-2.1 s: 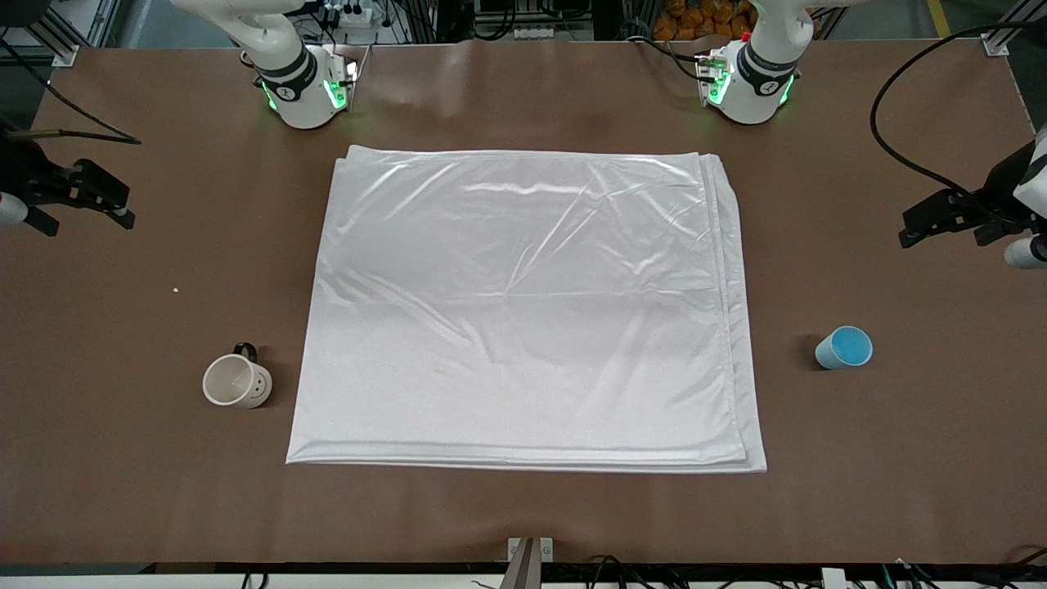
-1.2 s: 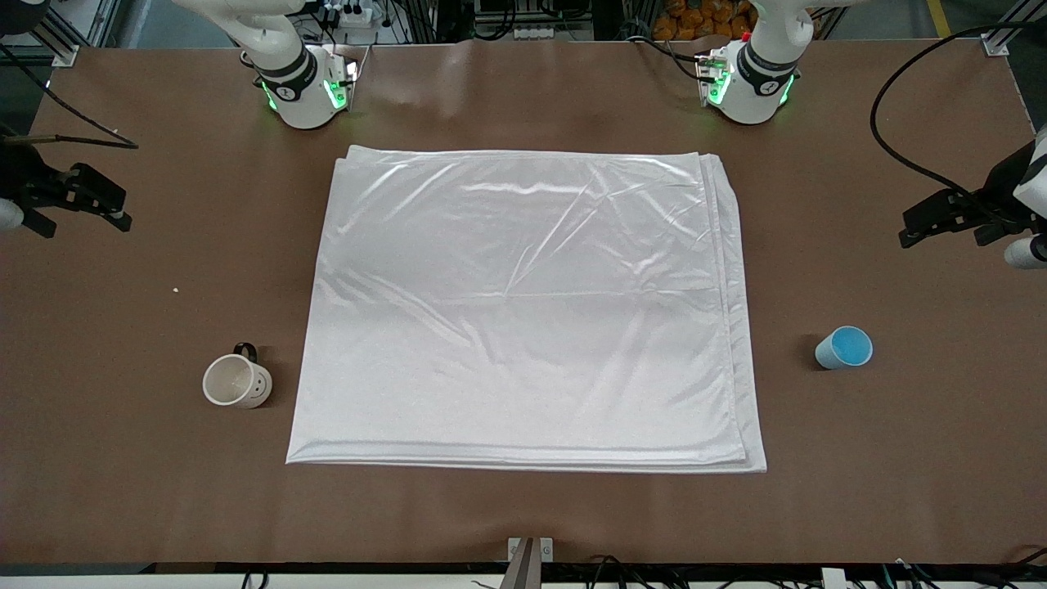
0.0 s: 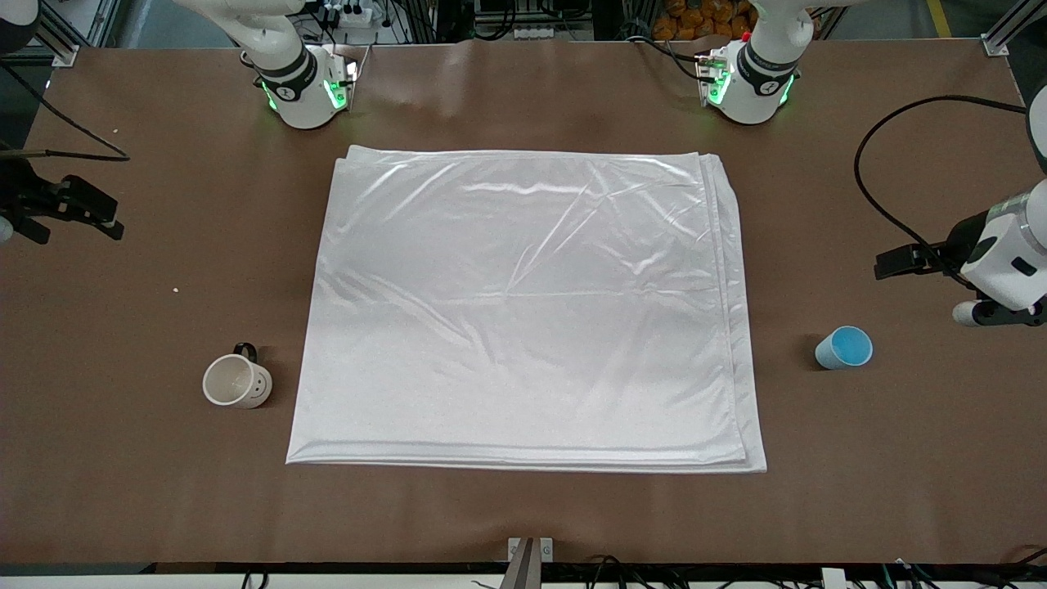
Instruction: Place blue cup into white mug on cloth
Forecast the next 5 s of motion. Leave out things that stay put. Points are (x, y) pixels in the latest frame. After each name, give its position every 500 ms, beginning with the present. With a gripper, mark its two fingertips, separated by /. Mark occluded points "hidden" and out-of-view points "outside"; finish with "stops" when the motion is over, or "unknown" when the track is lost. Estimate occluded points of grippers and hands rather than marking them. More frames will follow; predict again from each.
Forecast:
white mug: (237, 380) (237, 380) (237, 380) (237, 380) (237, 380) (237, 380) (238, 382) (239, 386) (226, 391) (279, 373) (445, 322)
blue cup: (844, 347) (844, 347) (844, 347) (844, 347) (844, 347) (844, 348) (849, 354) (857, 363) (873, 370) (874, 371) (834, 383)
left gripper: (119, 237)/(115, 208) (144, 263)/(139, 238) (177, 290)/(173, 269) (208, 317)/(205, 299) (235, 344)/(234, 325) (253, 358)/(255, 339) (251, 363)/(256, 345) (249, 368)/(255, 350) (237, 370)/(246, 352) (293, 349)/(303, 329) (456, 299)/(469, 276)
right gripper: (877, 276)/(879, 259) (871, 311)/(872, 296) (861, 339)/(861, 327) (848, 355)/(848, 343) (842, 358)/(843, 346) (841, 363)/(843, 352) (848, 368)/(850, 357) (860, 371)/(862, 360) (877, 375)/(878, 363) (882, 376)/(882, 363) (847, 389)/(843, 376)

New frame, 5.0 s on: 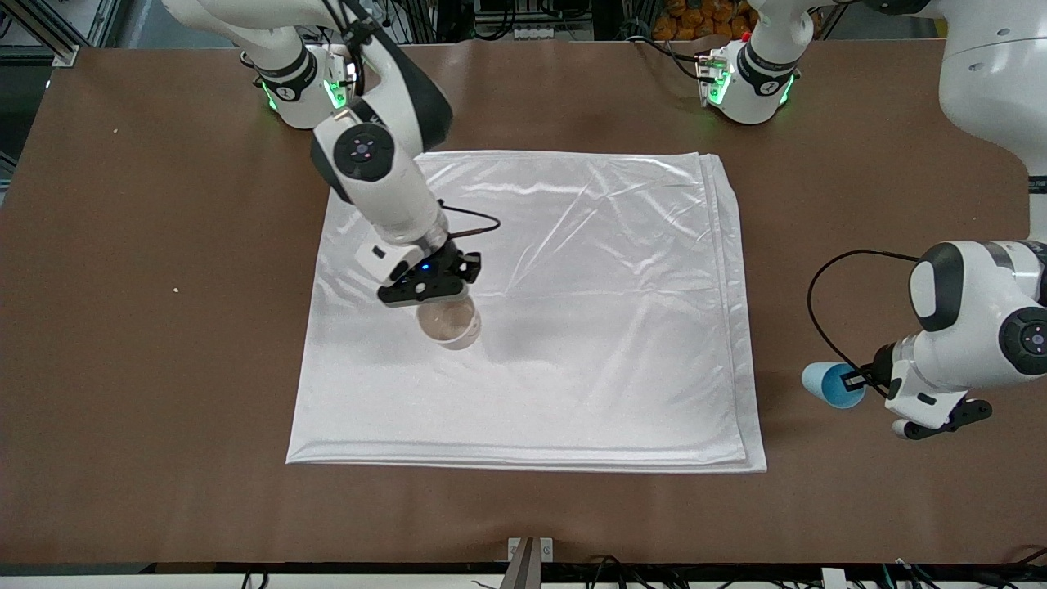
white mug: (448, 321) (535, 304) (580, 300) (595, 300) (595, 304) (590, 311) stops
blue cup: (833, 383) (771, 386) (724, 381) (695, 374) (676, 363) (649, 339) (610, 319) (594, 311) stops
left gripper: (460, 298)/(473, 275) (546, 285)/(563, 268) (591, 279)/(608, 265) (604, 280)/(622, 265) (604, 282)/(622, 267) (583, 279)/(598, 262) (483, 245)/(495, 222) (320, 224)/(327, 193) (228, 224)/(230, 192) (192, 241)/(191, 210) (176, 252)/(173, 222)
right gripper: (846, 389)/(843, 376) (782, 394)/(777, 383) (732, 389)/(725, 378) (703, 381)/(695, 371) (684, 370)/(676, 360) (654, 347)/(646, 337) (615, 326)/(608, 316) (596, 320)/(590, 310) (591, 323)/(584, 313) (589, 328)/(580, 317) (650, 361)/(640, 348)

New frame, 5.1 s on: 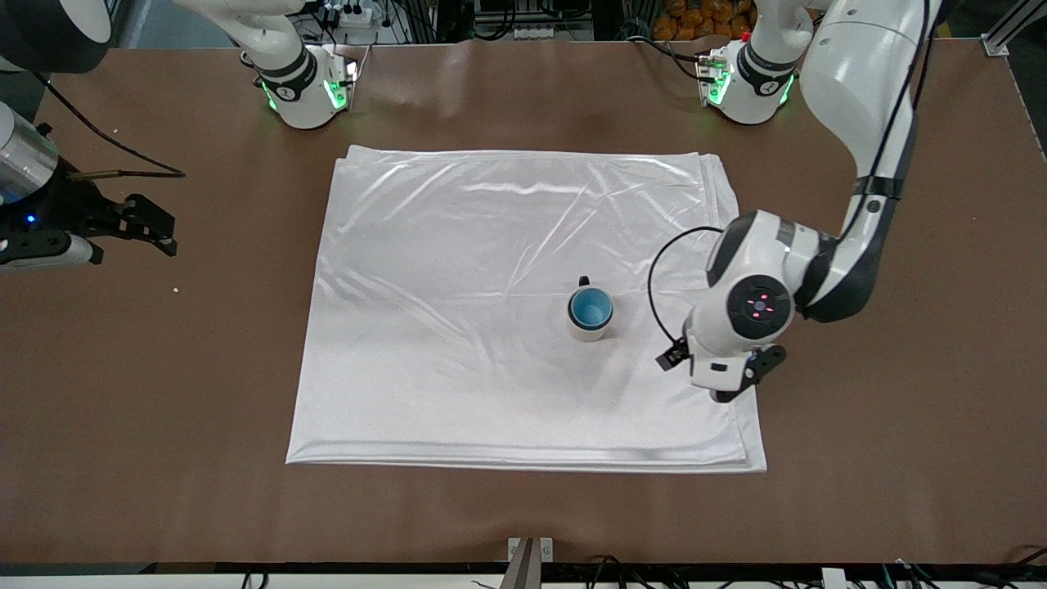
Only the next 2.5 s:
left gripper: (173, 254)/(170, 224) (162, 252)/(160, 223) (149, 241)/(147, 210) (146, 234)/(144, 202) (142, 226)/(139, 191) (149, 218)/(146, 183)
right gripper: (667, 370)/(658, 357) (769, 384)/(762, 370) (876, 345)/(873, 324) (909, 296)/(907, 271) (925, 237)/(927, 207) (928, 214)/(931, 183)

